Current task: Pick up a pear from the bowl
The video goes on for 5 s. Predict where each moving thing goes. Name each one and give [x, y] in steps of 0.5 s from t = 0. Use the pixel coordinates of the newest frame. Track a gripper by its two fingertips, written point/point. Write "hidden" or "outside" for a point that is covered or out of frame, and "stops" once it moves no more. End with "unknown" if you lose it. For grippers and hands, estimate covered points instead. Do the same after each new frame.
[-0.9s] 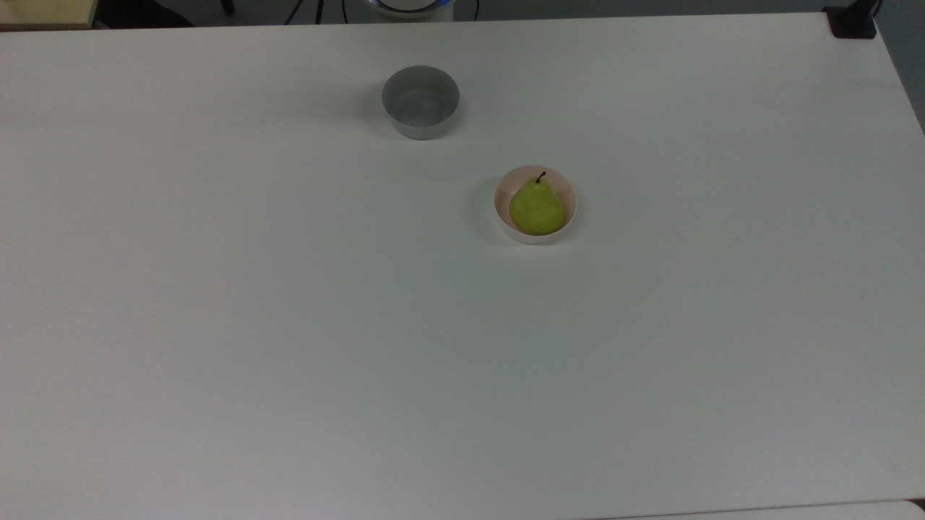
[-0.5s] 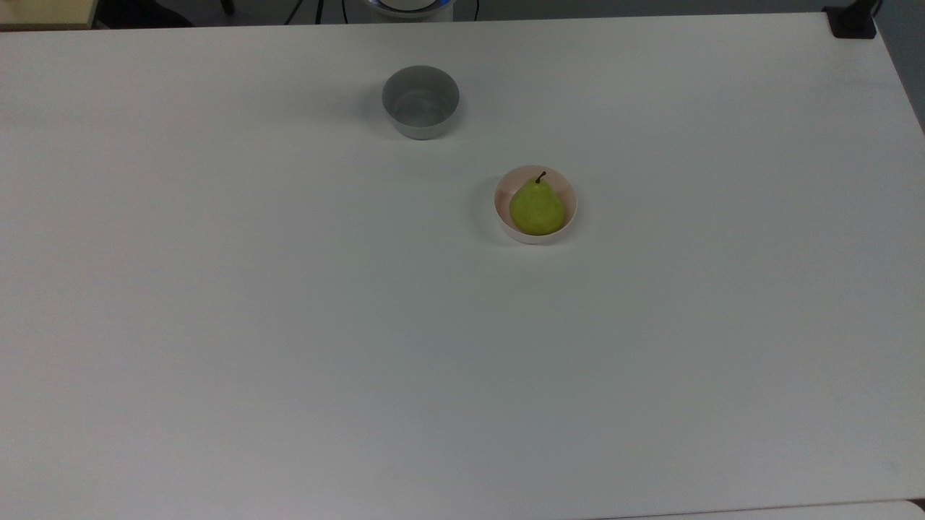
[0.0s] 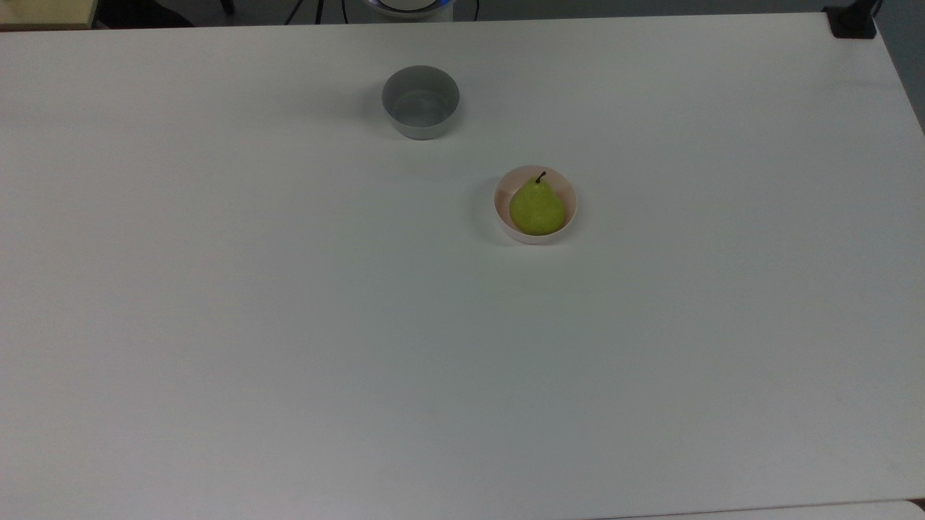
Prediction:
green pear: [538, 208] [538, 208] [538, 208] [538, 208] [538, 208] [538, 208] [538, 208] [538, 208] [538, 208] [540, 199] [483, 165]
gripper: outside outside outside [301, 30]/[382, 19] [489, 107]/[561, 87] [499, 168]/[562, 148] [512, 201]/[569, 182] [512, 217]/[565, 199] [519, 216]/[557, 203] [526, 211]/[565, 198] [490, 135]/[536, 124]

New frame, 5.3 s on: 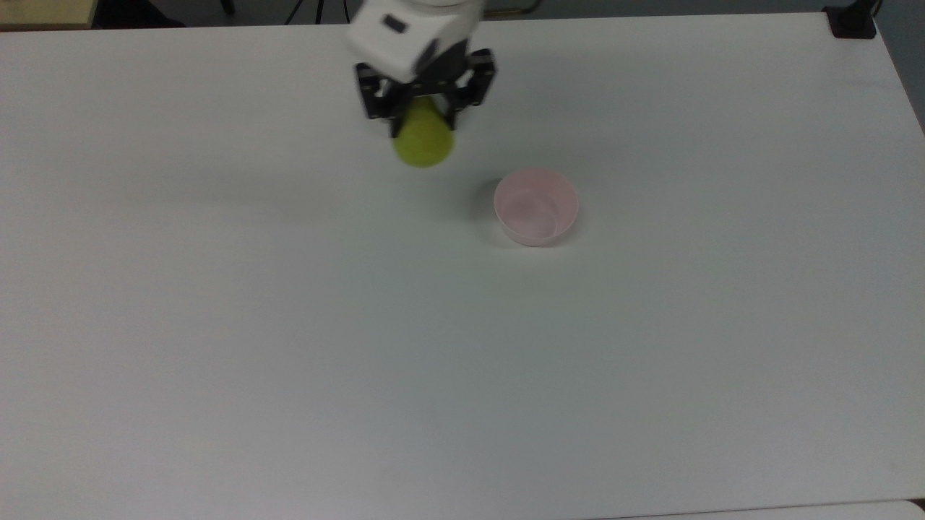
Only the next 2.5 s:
green pear: [423, 133] [329, 158] [349, 199] [356, 220] stops
gripper: [400, 130]/[450, 125] [307, 157]/[356, 153] [331, 201]/[375, 195] [335, 219]/[380, 212] [303, 192]/[372, 187] [259, 75]/[337, 80]

